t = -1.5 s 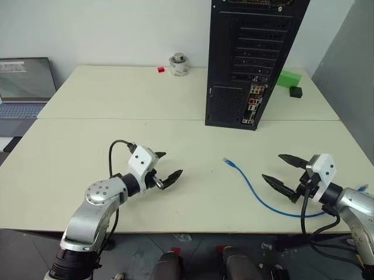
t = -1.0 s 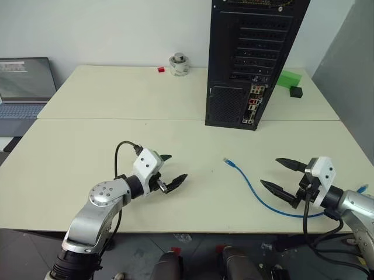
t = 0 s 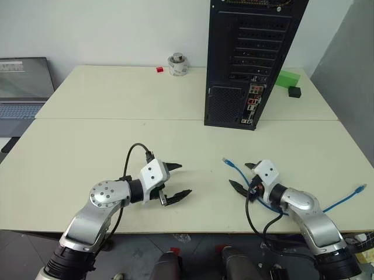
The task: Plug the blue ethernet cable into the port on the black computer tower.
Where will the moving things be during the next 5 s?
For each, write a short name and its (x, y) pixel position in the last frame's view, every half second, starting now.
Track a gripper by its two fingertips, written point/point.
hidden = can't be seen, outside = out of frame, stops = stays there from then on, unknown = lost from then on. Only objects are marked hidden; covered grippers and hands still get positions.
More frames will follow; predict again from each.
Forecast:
blue ethernet cable: (291, 215) (287, 209) (283, 203) (275, 204) (273, 204) (271, 205) (273, 202) (275, 202) stops
left gripper: (182, 166)/(192, 190) (184, 161)/(193, 185) (186, 157)/(195, 179) (190, 160)/(196, 178) (193, 167)/(196, 178) (196, 173)/(195, 177) (196, 173)/(197, 183) (200, 174)/(200, 185) (200, 174)/(200, 185) (202, 173)/(202, 182) (203, 171)/(203, 179)
right gripper: (244, 164)/(228, 180) (233, 164)/(225, 174) (222, 164)/(221, 167) (214, 171)/(214, 173) (212, 174)/(212, 177) (210, 177)/(210, 180) (214, 176)/(214, 178) (214, 178)/(214, 181) (213, 178)/(213, 181) (217, 170)/(215, 181) (220, 161)/(217, 181)

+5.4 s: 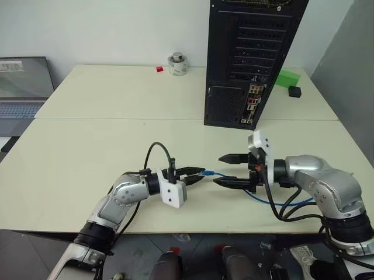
blue ethernet cable: (277, 204) (276, 203) (275, 203) (275, 201) (278, 195) (282, 190) (277, 180) (280, 178) (280, 177) stops
left gripper: (205, 169)/(205, 176) (205, 166)/(204, 173) (205, 163)/(204, 170) (204, 158)/(204, 166) (200, 141)/(207, 154) (196, 125)/(209, 142) (200, 122)/(215, 135) (200, 119)/(214, 131) stops
right gripper: (219, 159)/(213, 180) (214, 161)/(210, 176) (210, 163)/(208, 171) (210, 160)/(209, 164) (225, 140)/(223, 144) (239, 121)/(237, 123) (251, 108)/(250, 110) (255, 103)/(253, 105) stops

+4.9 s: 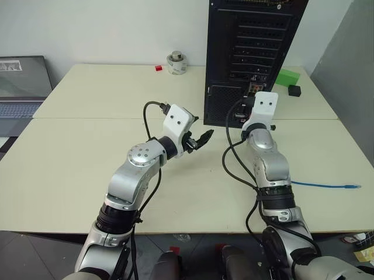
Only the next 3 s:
blue ethernet cable: (278, 175) (278, 175) (279, 175) (276, 174) (271, 171) stops
right gripper: (253, 101)/(251, 103) (253, 101)/(251, 103) (255, 101)/(253, 104) (253, 100)/(251, 102) (248, 98)/(246, 101) (248, 97)/(245, 104) (251, 95)/(245, 114)

